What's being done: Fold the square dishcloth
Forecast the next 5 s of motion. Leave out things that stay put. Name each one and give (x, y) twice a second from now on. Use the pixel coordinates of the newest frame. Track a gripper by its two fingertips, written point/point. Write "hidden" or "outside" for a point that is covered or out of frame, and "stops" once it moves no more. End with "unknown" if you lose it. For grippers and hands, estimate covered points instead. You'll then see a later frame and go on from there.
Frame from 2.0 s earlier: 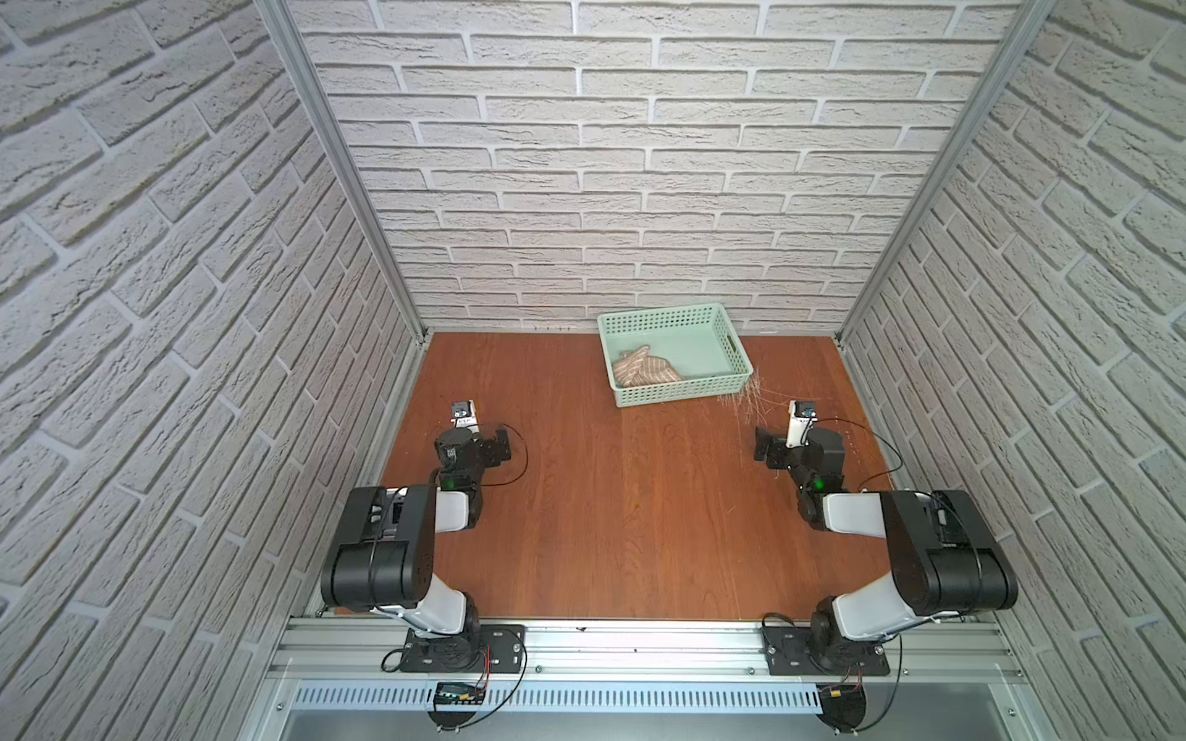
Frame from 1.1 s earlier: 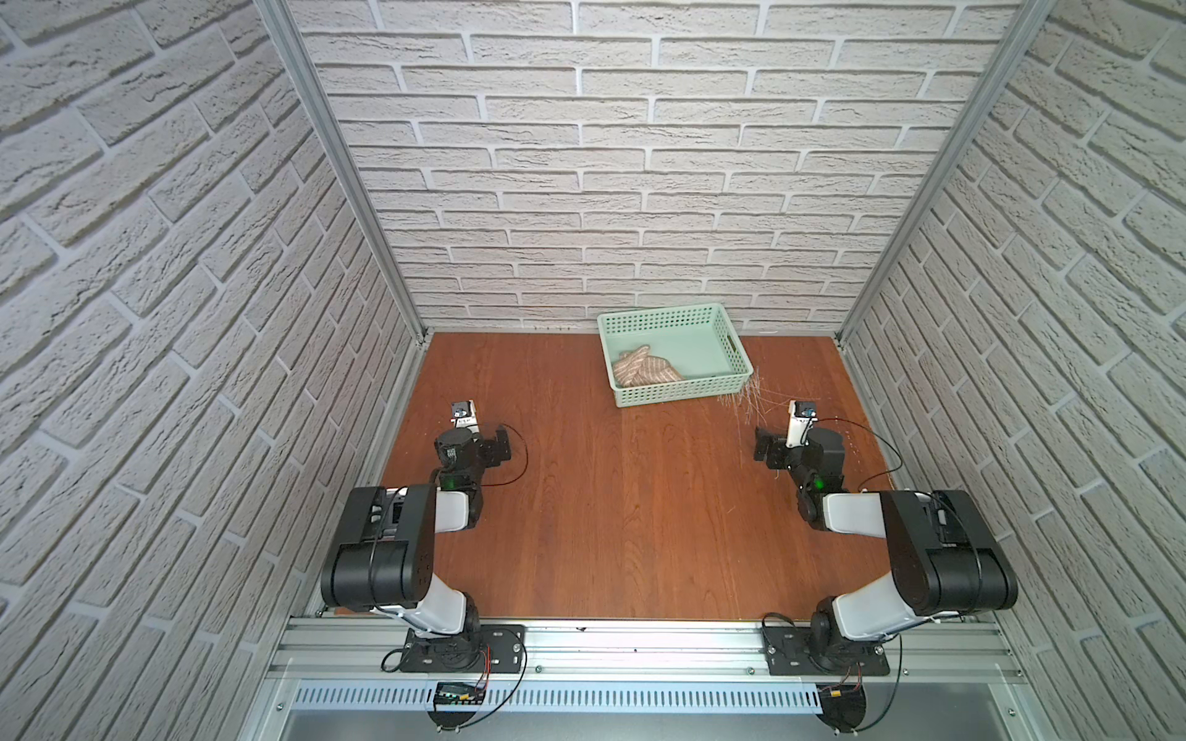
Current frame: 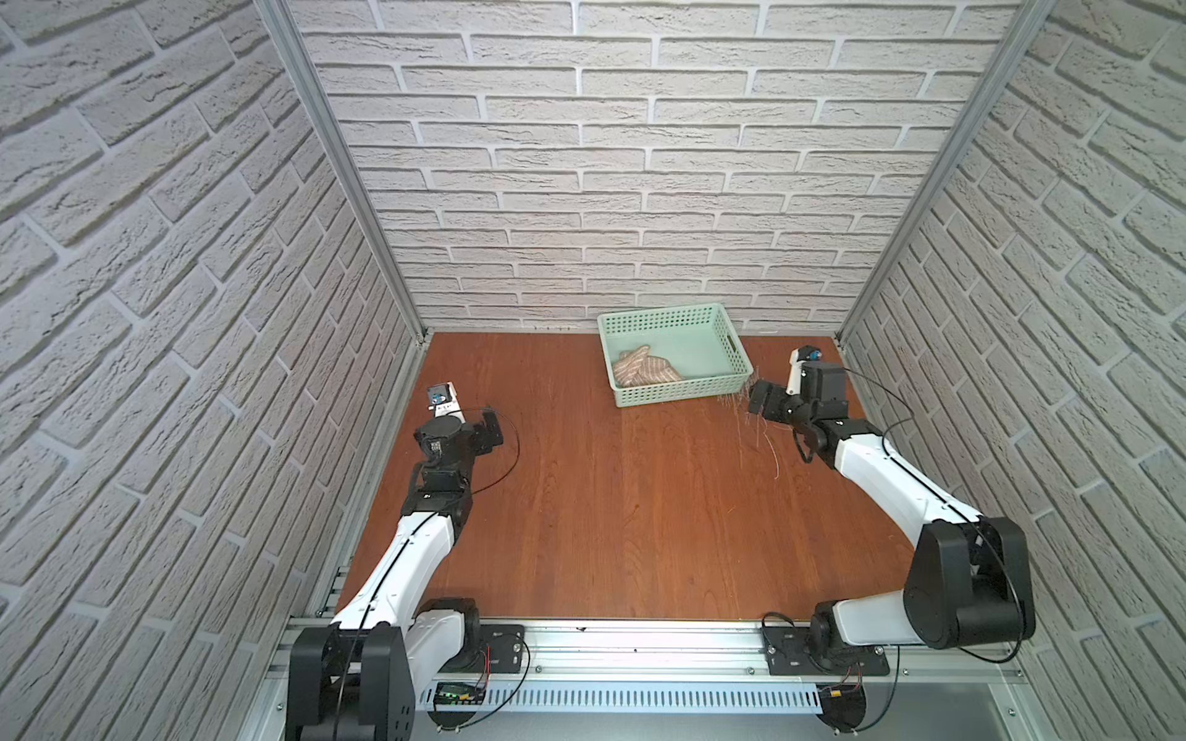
striped brown dishcloth: (645, 369) (645, 369) (645, 369) (645, 369) (645, 369) (652, 361) (683, 345) (654, 368) (658, 465) (671, 482) (680, 487)
robot's left gripper: (441, 417)/(487, 407) (428, 448)/(471, 424) (433, 460)/(473, 433) (435, 465)/(475, 438) (435, 465)/(474, 438) (434, 464)/(474, 437) (431, 463)/(472, 434) (429, 464)/(471, 435) (448, 460)/(488, 435) (516, 487)/(555, 473) (555, 460)/(597, 452)
robot's right gripper: (750, 389)/(791, 399) (690, 371)/(731, 374) (671, 369)/(696, 370) (667, 372)/(687, 372) (669, 375)/(673, 374) (669, 348)/(670, 348) (691, 302)/(692, 302) (667, 314)/(668, 314) (675, 422)/(676, 423) (708, 448)/(711, 448) (717, 455)/(740, 457)

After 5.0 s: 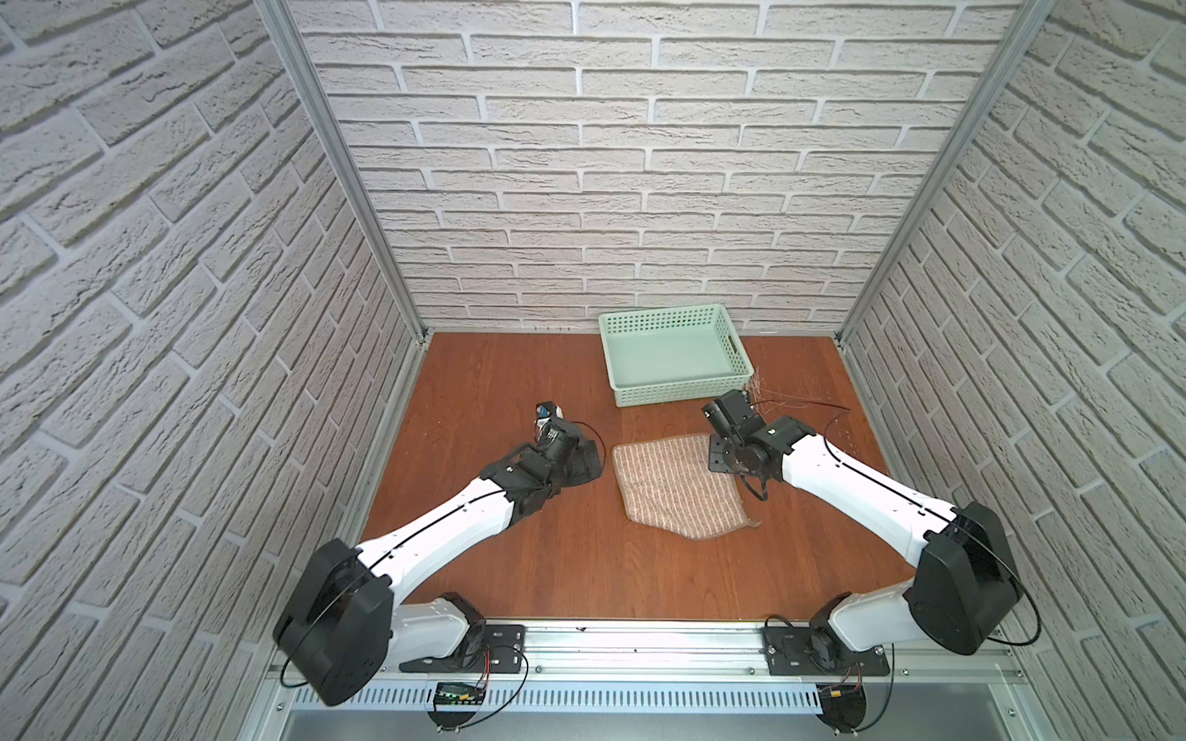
striped brown dishcloth: (680, 487) (680, 487) (680, 487) (680, 487) (682, 486) (683, 484) (678, 470) (679, 461) (674, 496) (665, 518) (664, 481)
robot's left gripper: (555, 460)/(597, 452) (593, 446)/(625, 443) (600, 453)/(627, 451) (612, 448)/(629, 449) (621, 448)/(621, 448) (620, 448)/(621, 448) (622, 423)/(622, 423) (621, 428)/(621, 428) (619, 479)/(619, 479) (605, 453)/(606, 453) (609, 428)/(609, 428)
robot's right gripper: (717, 455)/(740, 457) (715, 440)/(732, 443) (706, 441)/(723, 444) (704, 444)/(720, 447) (707, 441)/(723, 444) (710, 436)/(714, 436) (721, 424)/(722, 424) (734, 434)/(735, 435) (742, 493)/(742, 493) (726, 472)/(727, 472) (714, 434)/(715, 434)

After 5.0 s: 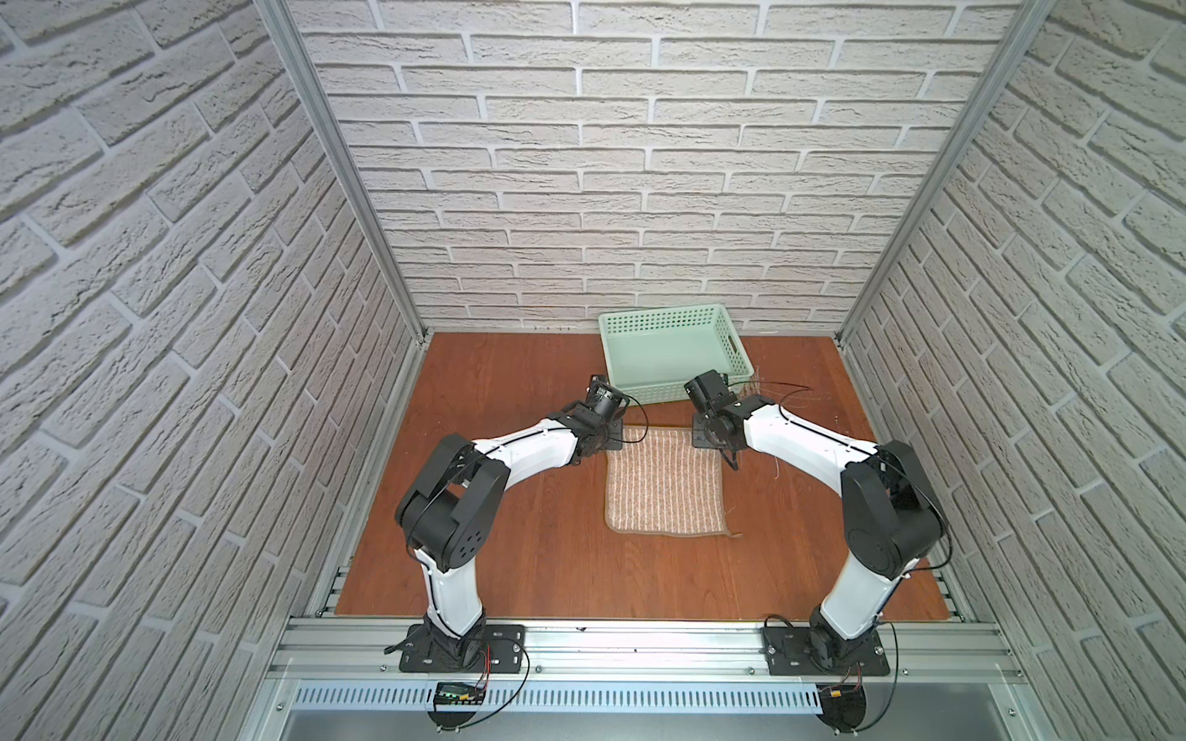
striped brown dishcloth: (663, 482) (667, 475) (671, 476) (671, 476) (671, 476) (669, 476) (667, 457) (664, 451) (662, 461) (665, 470) (665, 478)
robot's left gripper: (608, 428)/(608, 428) (606, 426)/(612, 426) (606, 424)/(618, 424) (612, 427)/(621, 428) (616, 430)/(616, 430) (615, 427)/(616, 427) (615, 410)/(616, 410) (609, 407)/(609, 407) (604, 427)/(604, 427) (610, 451)/(610, 451) (609, 460)/(609, 460)
robot's right gripper: (714, 434)/(715, 434) (711, 428)/(721, 428) (709, 414)/(719, 414) (710, 427)/(720, 428) (713, 428)/(714, 428) (715, 429)/(716, 429) (715, 406)/(715, 406) (714, 402)/(714, 402) (712, 421)/(712, 421) (717, 431)/(718, 432) (716, 455)/(717, 455)

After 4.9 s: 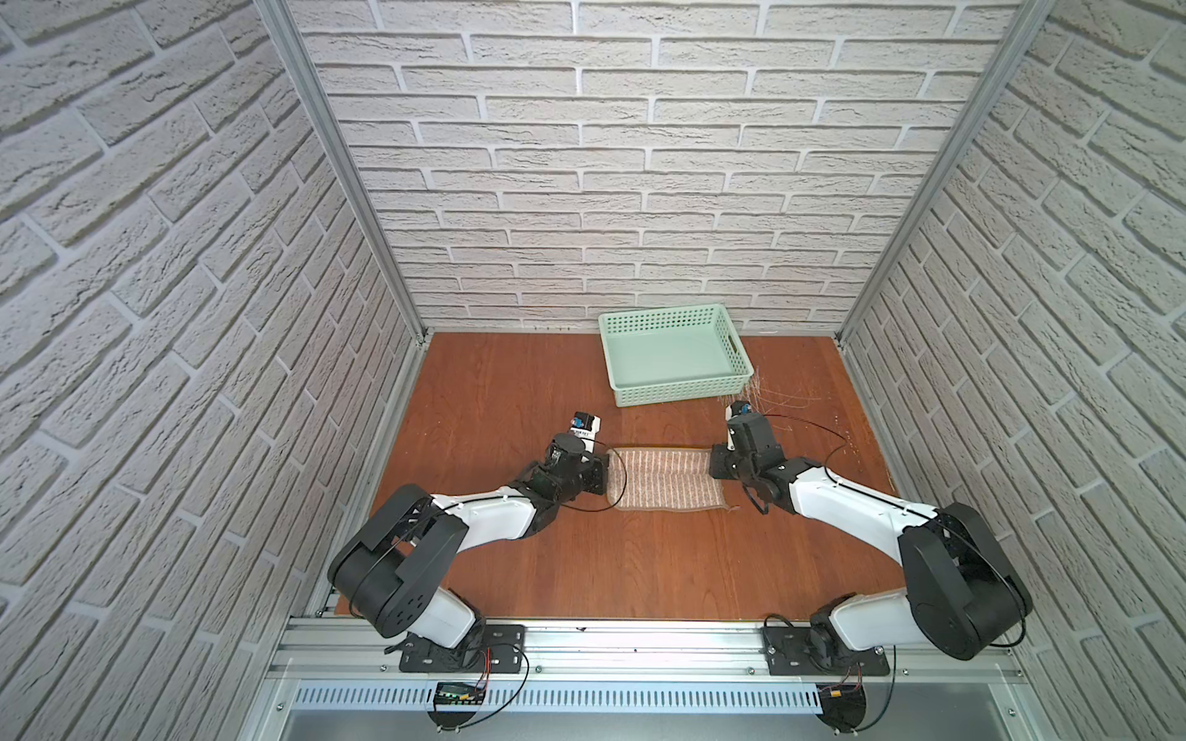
robot's left gripper: (609, 457)/(609, 457) (610, 468)/(612, 469) (607, 473)/(615, 475) (598, 487)/(621, 492) (585, 491)/(623, 500) (586, 498)/(614, 494) (606, 489)/(622, 486) (606, 494)/(618, 491) (614, 497)/(618, 497) (616, 498)/(619, 497) (612, 486)/(622, 483)
robot's right gripper: (717, 453)/(717, 454) (717, 460)/(717, 460) (718, 471)/(723, 471) (719, 487)/(732, 489) (731, 504)/(746, 507) (740, 511)/(757, 515) (740, 499)/(752, 503) (722, 495)/(736, 501) (725, 501)/(731, 504) (733, 506)/(733, 506) (733, 501)/(745, 504)

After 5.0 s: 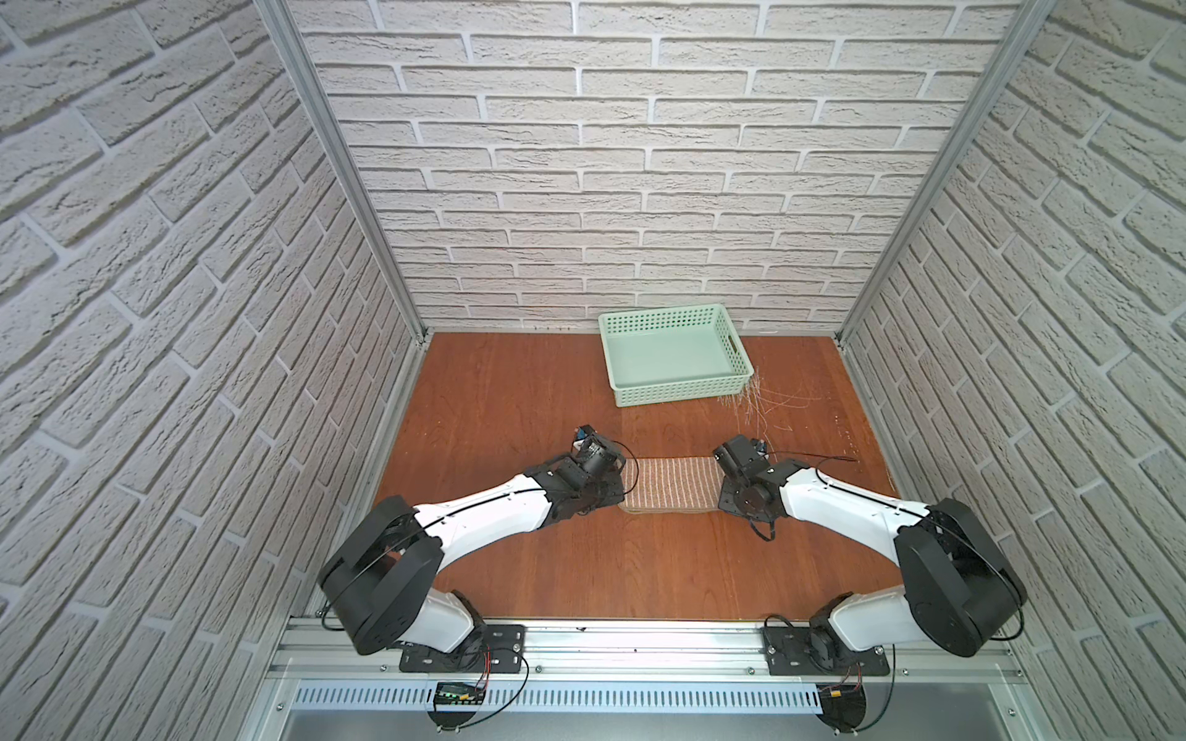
robot's left gripper: (613, 488)/(622, 485) (623, 456)/(632, 453) (625, 460)/(632, 458) (623, 455)/(630, 452) (621, 443)/(645, 437) (610, 458)/(652, 450) (604, 473)/(647, 466) (599, 475)/(641, 468) (599, 476)/(641, 469) (598, 477)/(640, 470) (595, 490)/(635, 482)
robot's right gripper: (733, 502)/(743, 505) (729, 461)/(738, 463) (719, 467)/(725, 468) (719, 464)/(725, 465) (723, 450)/(735, 452) (741, 479)/(764, 488) (744, 494)/(772, 511) (733, 498)/(760, 519) (728, 493)/(749, 512) (725, 488)/(737, 499) (728, 491)/(733, 495)

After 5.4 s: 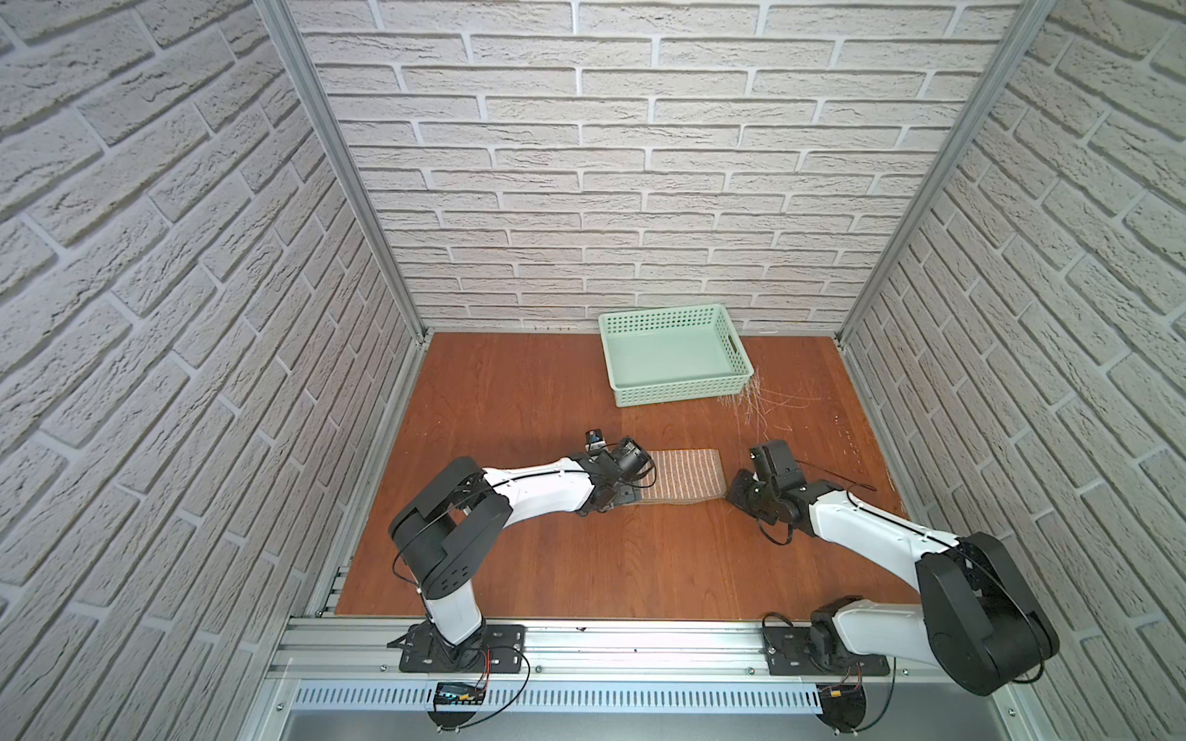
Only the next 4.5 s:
striped brown dishcloth: (669, 476) (666, 478) (665, 478) (665, 478) (665, 478) (665, 478) (666, 478) (655, 479) (641, 479) (652, 477)
robot's left gripper: (597, 494)/(630, 485) (588, 491)/(619, 480) (587, 485)/(618, 474) (586, 485)/(615, 475) (597, 485)/(617, 479) (603, 480)/(614, 477) (612, 480)/(618, 479) (612, 479)/(612, 479) (587, 471)/(587, 471) (621, 457)/(621, 457)
robot's right gripper: (731, 494)/(732, 496) (723, 487)/(725, 488) (728, 481)/(745, 488) (718, 480)/(732, 485) (720, 484)/(729, 487) (720, 482)/(728, 486) (719, 482)/(726, 485) (719, 482)/(726, 486) (707, 480)/(712, 482) (700, 479)/(703, 481)

